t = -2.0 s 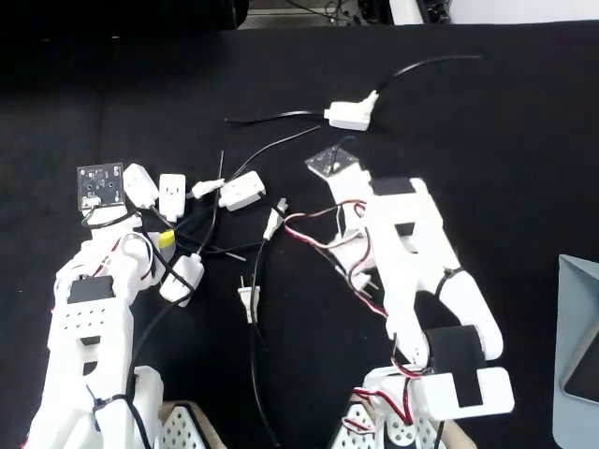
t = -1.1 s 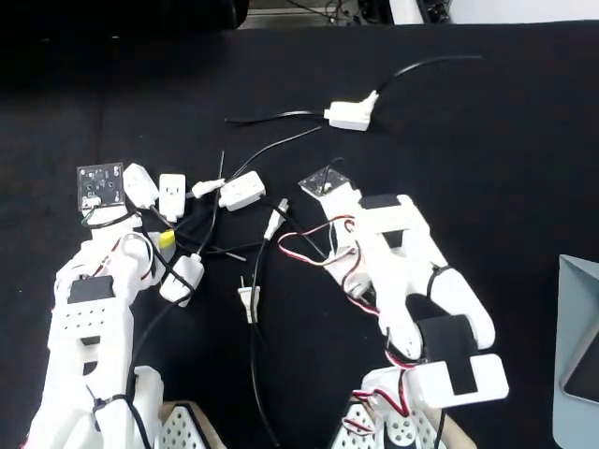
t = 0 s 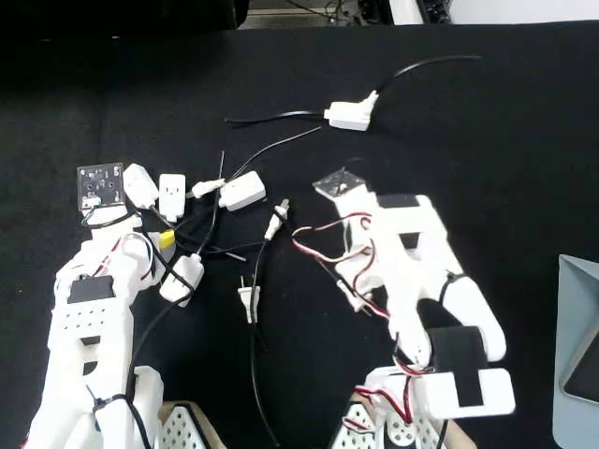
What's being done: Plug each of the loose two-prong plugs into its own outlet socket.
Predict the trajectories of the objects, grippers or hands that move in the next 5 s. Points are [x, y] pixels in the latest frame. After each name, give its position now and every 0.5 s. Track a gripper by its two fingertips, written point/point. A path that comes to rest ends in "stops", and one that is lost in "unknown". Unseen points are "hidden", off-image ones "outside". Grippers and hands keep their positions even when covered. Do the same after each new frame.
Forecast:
white two-prong plug with black cord: [350, 295] [348, 297] [346, 299] [331, 280] [308, 248] [282, 225] [247, 236] [245, 243] [242, 246] [271, 236] [278, 233]
left gripper: [161, 245]/[174, 236] [161, 245]/[174, 236] [161, 245]/[174, 236] [164, 241]/[177, 232] [168, 235]/[182, 226] [178, 229]/[191, 220] [206, 225]/[218, 214] [229, 232]/[240, 219] [229, 232]/[240, 217] [192, 241]/[205, 230] [181, 281]/[203, 270]
right gripper: [346, 298]/[361, 288] [344, 301]/[359, 290] [341, 303]/[356, 292] [325, 285]/[340, 274] [301, 253]/[316, 243] [274, 230]/[290, 220] [237, 241]/[254, 231] [236, 250]/[252, 239] [234, 254]/[250, 242] [259, 242]/[278, 233] [266, 239]/[285, 231]

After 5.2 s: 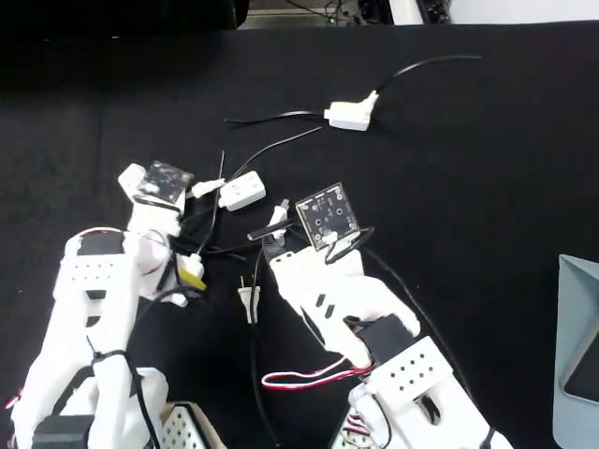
white outlet socket with black cord: [183, 280] [183, 280] [172, 274] [159, 268] [148, 261] [163, 261] [189, 275] [192, 280] [187, 276] [190, 278] [181, 273]
white outlet socket with black cord: [241, 192] [241, 192] [241, 192] [241, 192] [241, 192] [256, 191] [273, 193] stops
left gripper: [180, 299]/[206, 288] [175, 299]/[206, 299] [163, 290]/[197, 292] [150, 279]/[186, 280] [140, 273]/[174, 267] [156, 272]/[184, 262] [181, 287]/[209, 277] [182, 290]/[217, 285] [168, 271]/[204, 268] [164, 262]/[198, 260] [156, 268]/[189, 263]

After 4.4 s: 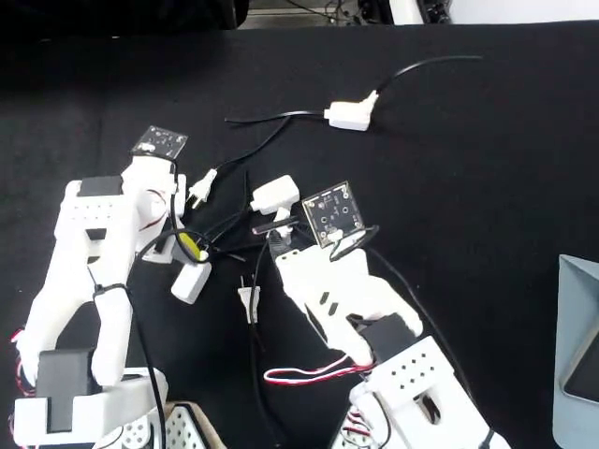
white two-prong plug with black cord: [284, 230] [284, 230] [284, 230] [284, 230] [284, 230] [284, 230] [284, 230] [284, 230] [263, 247] [242, 265] hidden
white outlet socket with black cord: [192, 279] [183, 274] [173, 269] [166, 267] [168, 268] [167, 267] [183, 269] [202, 272] [208, 272] [209, 272] hidden
white outlet socket with black cord: [275, 195] [272, 196] [270, 197] [269, 197] [269, 197] [269, 197] [282, 192] [293, 187] stops
left gripper: [166, 261]/[199, 259] [157, 267]/[191, 262] [149, 272]/[183, 266] [130, 267]/[165, 257] [150, 261]/[183, 258] [154, 274]/[183, 265] [176, 286]/[203, 272] [190, 285]/[221, 274] [166, 268]/[190, 258] [140, 253]/[154, 243] [134, 255]/[147, 245]
right gripper: [271, 235]/[291, 228] [271, 235]/[291, 228] [271, 235]/[291, 228] [271, 235]/[291, 228] [271, 235]/[291, 228] [271, 235]/[291, 228] [271, 235]/[291, 228] [271, 235]/[291, 228] [251, 253]/[270, 245] [227, 275]/[244, 263] [215, 281]/[231, 267]

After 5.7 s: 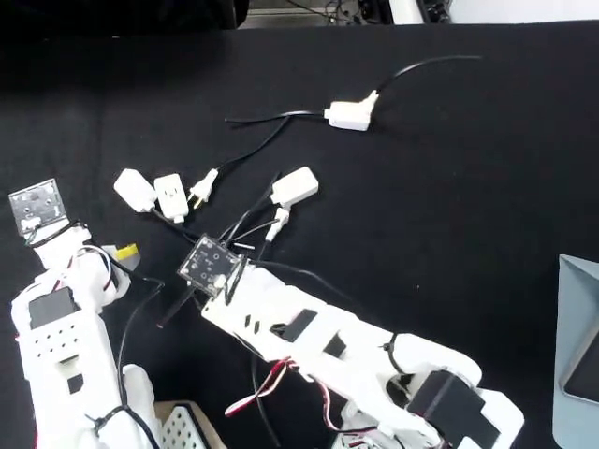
white two-prong plug with black cord: hidden hidden hidden [223, 254] [291, 186] [343, 133] [332, 140] hidden [331, 143] stops
white outlet socket with black cord: hidden hidden hidden [209, 208] hidden hidden [344, 153] stops
right gripper: [199, 289]/[212, 273] [204, 277]/[218, 262] [208, 265]/[223, 251] [212, 254]/[228, 239] [280, 189]/[299, 180] [332, 138]/[353, 135] [322, 147]/[345, 142] [298, 173]/[325, 162] [265, 250]/[283, 224] [272, 264]/[283, 234] [265, 254]/[277, 229]

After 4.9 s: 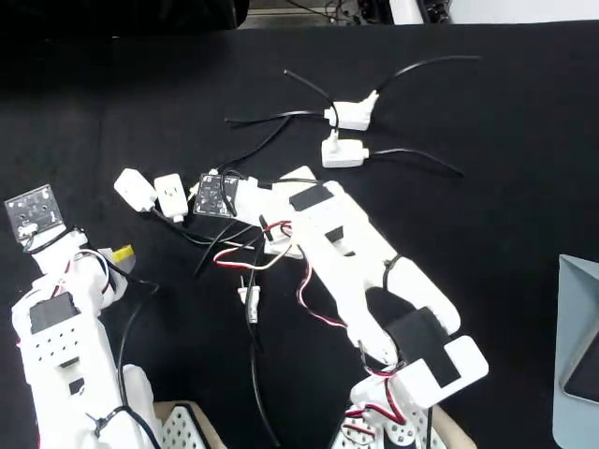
white two-prong plug with black cord: hidden hidden hidden hidden hidden hidden hidden hidden hidden [242, 198] [229, 231]
left gripper: [122, 258]/[133, 248] [122, 258]/[133, 248] [122, 258]/[133, 248] [122, 258]/[133, 248] [122, 258]/[133, 248] [122, 258]/[133, 248] [122, 258]/[133, 248] [122, 258]/[133, 248] [124, 249]/[135, 239] [129, 225]/[140, 215] [176, 200]/[187, 189]
right gripper: [266, 253]/[278, 226] [260, 261]/[273, 237] [255, 269]/[268, 248] [249, 278]/[263, 259] [241, 280]/[256, 264] [241, 280]/[253, 265] [237, 275]/[248, 261] [233, 271]/[244, 257] [232, 251]/[244, 237] [236, 206]/[252, 194] [220, 239]/[238, 226]

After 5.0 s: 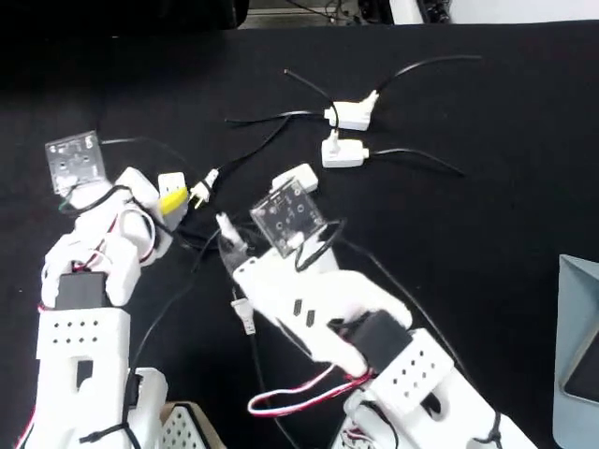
white two-prong plug with black cord: [229, 231] [234, 248] [285, 210] [333, 182] [355, 170] [357, 169] [357, 169] [356, 172] [353, 174] [346, 177] [321, 185]
white outlet socket with black cord: [294, 183] [294, 183] [294, 183] [294, 183] [294, 183] [293, 182] [288, 181] [286, 178] [287, 187] [260, 202] [249, 214]
left gripper: [176, 200]/[187, 189] [235, 218]/[245, 205] [222, 221]/[233, 208] [241, 219]/[256, 209] [275, 211]/[293, 206] [276, 203]/[297, 199] [257, 214]/[276, 208] [239, 251]/[257, 244] [224, 267]/[241, 261] [188, 286]/[205, 279] [175, 290]/[192, 281]
right gripper: [220, 239]/[238, 226] [222, 256]/[240, 243] [272, 218]/[292, 208] [321, 186]/[341, 181] [343, 174]/[364, 171] [344, 173]/[365, 171] [344, 173]/[365, 171] [344, 175]/[364, 173] [341, 176]/[362, 174] [334, 179]/[355, 177] [310, 190]/[330, 185]

